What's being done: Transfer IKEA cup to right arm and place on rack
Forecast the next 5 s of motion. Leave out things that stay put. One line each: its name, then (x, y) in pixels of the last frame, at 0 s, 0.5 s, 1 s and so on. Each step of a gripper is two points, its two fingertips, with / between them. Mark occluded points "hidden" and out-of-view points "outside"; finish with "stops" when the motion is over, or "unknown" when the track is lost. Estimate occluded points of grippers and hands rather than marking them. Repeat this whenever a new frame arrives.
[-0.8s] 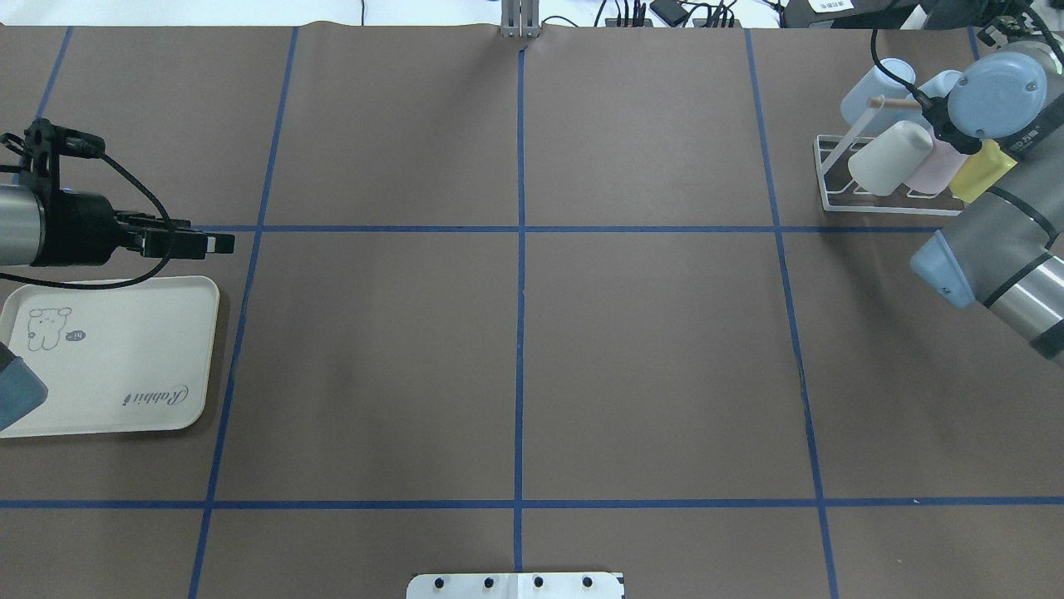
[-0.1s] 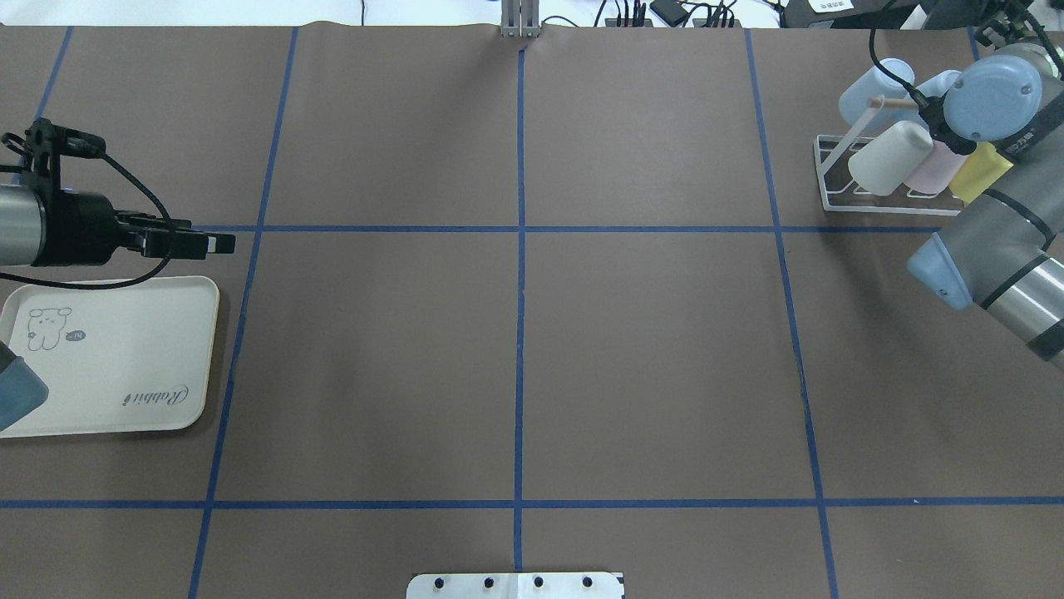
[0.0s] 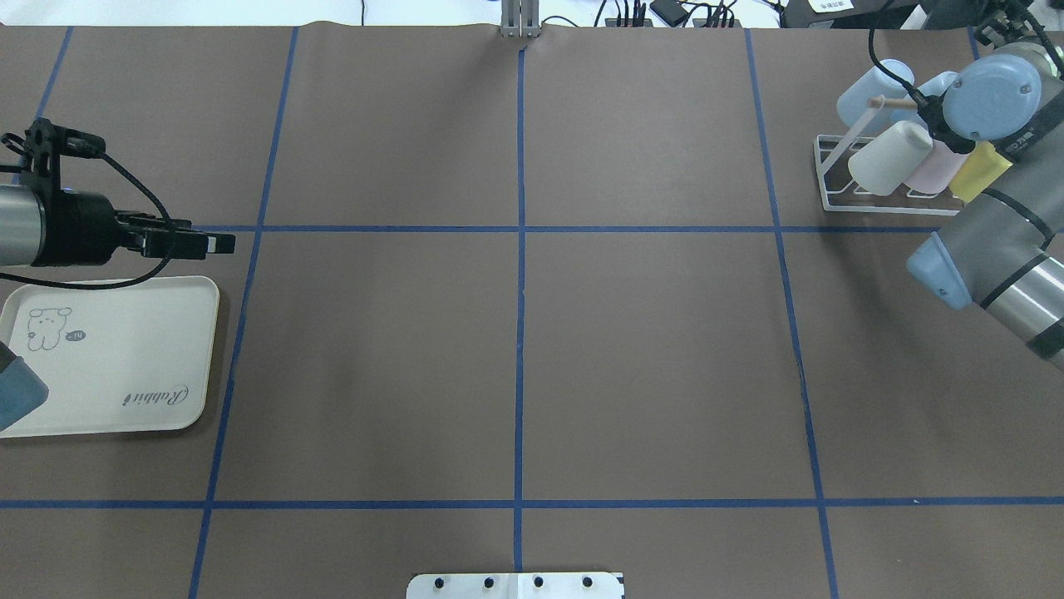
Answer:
robot's left gripper: (193, 229)/(233, 244) (193, 228)/(233, 243) (191, 227)/(231, 242) (190, 227)/(230, 242) (188, 227)/(228, 242) (141, 225)/(181, 246) outside outside outside outside outside
robot's right gripper: (1060, 78)/(1013, 32) (1053, 59)/(1009, 8) outside outside outside outside outside outside stops

